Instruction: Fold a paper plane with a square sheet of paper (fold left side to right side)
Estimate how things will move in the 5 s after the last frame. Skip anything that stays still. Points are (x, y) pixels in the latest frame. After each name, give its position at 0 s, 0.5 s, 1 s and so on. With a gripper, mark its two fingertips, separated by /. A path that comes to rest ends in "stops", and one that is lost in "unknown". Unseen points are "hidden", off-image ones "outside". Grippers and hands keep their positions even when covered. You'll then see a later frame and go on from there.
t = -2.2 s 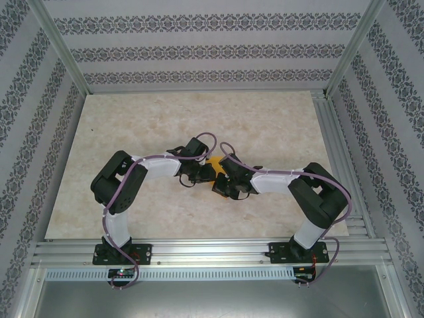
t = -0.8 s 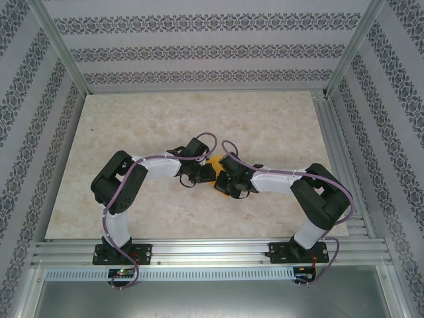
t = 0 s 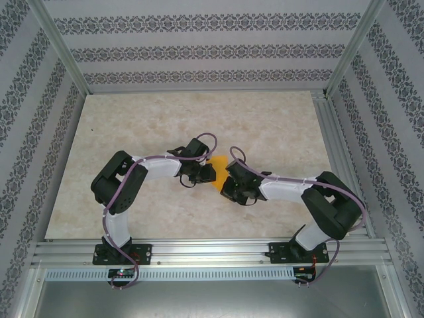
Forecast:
robot's left gripper: (210, 180)/(213, 179) (211, 180)/(214, 180) (210, 180)/(214, 179) (203, 166)/(212, 164) (191, 173)/(201, 169) (195, 175)/(206, 171) (201, 176)/(211, 172) stops
robot's right gripper: (224, 195)/(224, 196) (230, 200)/(231, 201) (237, 200)/(241, 201) (226, 173)/(230, 175) (218, 176)/(222, 177) (219, 179)/(224, 180) stops

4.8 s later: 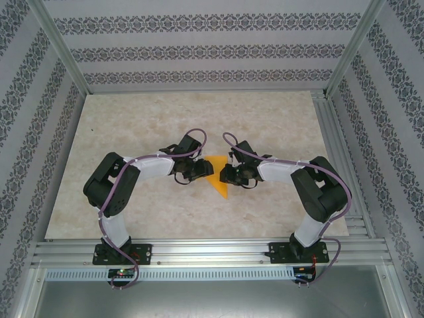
robot's right gripper: (221, 180)/(225, 181) (221, 180)/(225, 181) (221, 179)/(226, 180) (220, 173)/(228, 175) (220, 175)/(227, 176) (223, 176)/(224, 176) (225, 177)/(226, 177) (224, 178)/(229, 178) (220, 184)/(228, 182) (219, 196)/(226, 192) (218, 192)/(224, 189)

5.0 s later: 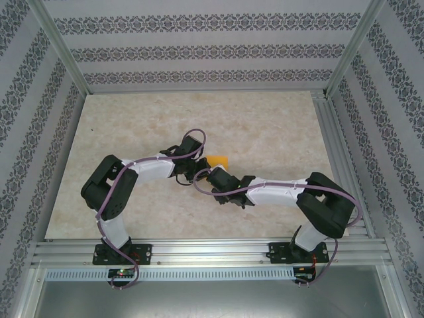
robot's left gripper: (208, 176)/(211, 175) (209, 174)/(211, 173) (209, 174)/(211, 173) (210, 172)/(212, 171) (202, 166)/(210, 162) (202, 172)/(206, 170) (212, 177)/(215, 175) stops
robot's right gripper: (218, 192)/(224, 189) (220, 192)/(224, 190) (222, 192)/(225, 190) (223, 191)/(225, 190) (223, 191)/(224, 191) (226, 191)/(227, 190) (225, 190)/(226, 190) (225, 190)/(227, 189) (224, 187)/(231, 185) (226, 169)/(231, 170) (219, 166)/(223, 168)

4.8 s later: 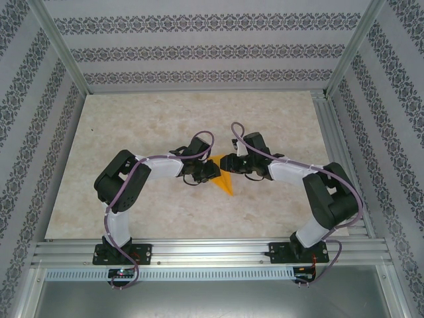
robot's left gripper: (215, 178)/(219, 176) (215, 178)/(219, 176) (215, 178)/(219, 176) (215, 178)/(219, 176) (215, 178)/(218, 176) (215, 178)/(219, 176) (215, 178)/(218, 176) (215, 178)/(218, 176) (215, 178)/(219, 176) (219, 163)/(223, 162) (220, 170)/(224, 169)
robot's right gripper: (219, 165)/(223, 166) (218, 165)/(222, 166) (218, 165)/(220, 165) (219, 165)/(219, 165) (224, 164)/(224, 164) (225, 165)/(225, 165) stops

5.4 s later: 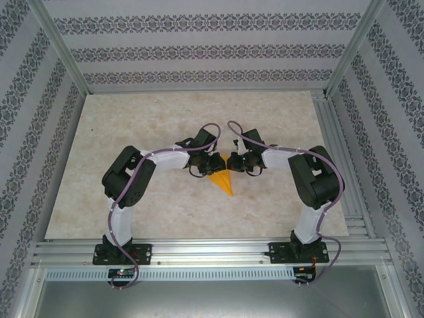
robot's right gripper: (228, 167)/(228, 167) (227, 166)/(227, 166) (229, 166)/(231, 166) (229, 181)/(231, 181) (225, 183)/(227, 184) (228, 187)/(230, 187) stops

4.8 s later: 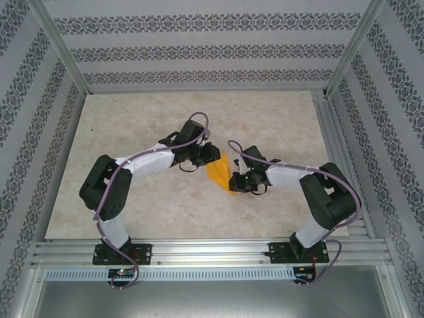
robot's left gripper: (216, 159)/(219, 158) (225, 178)/(227, 177) (225, 181)/(227, 180) (222, 178)/(225, 177) (221, 175)/(224, 174) (218, 169)/(221, 168) (216, 164)/(219, 163) (208, 155)/(212, 153) (200, 149)/(204, 147) (219, 157)/(222, 156) (218, 157)/(221, 156)

